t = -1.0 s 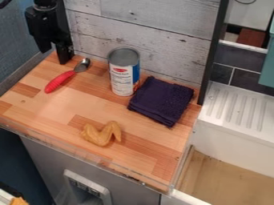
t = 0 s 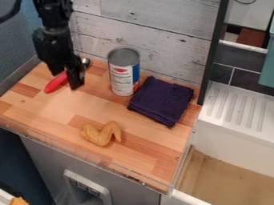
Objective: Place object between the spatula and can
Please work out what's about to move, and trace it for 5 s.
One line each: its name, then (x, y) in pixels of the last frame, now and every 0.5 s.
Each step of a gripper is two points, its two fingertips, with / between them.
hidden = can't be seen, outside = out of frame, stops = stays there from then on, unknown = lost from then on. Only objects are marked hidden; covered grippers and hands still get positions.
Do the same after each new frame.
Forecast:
toy chicken wing: (102, 134) (102, 134) (102, 134) (102, 133) (104, 129) (103, 128) (94, 109) (85, 90) (76, 72) (84, 74) (86, 80)
black robot gripper: (75, 89)/(82, 81) (88, 118)/(94, 106) (88, 138)/(93, 121) (89, 146)/(95, 129) (92, 144)/(98, 131) (92, 144)/(97, 130) (87, 125)/(89, 112) (82, 106)/(80, 95) (77, 87)/(72, 78) (86, 89)/(80, 80) (91, 93)/(79, 82)

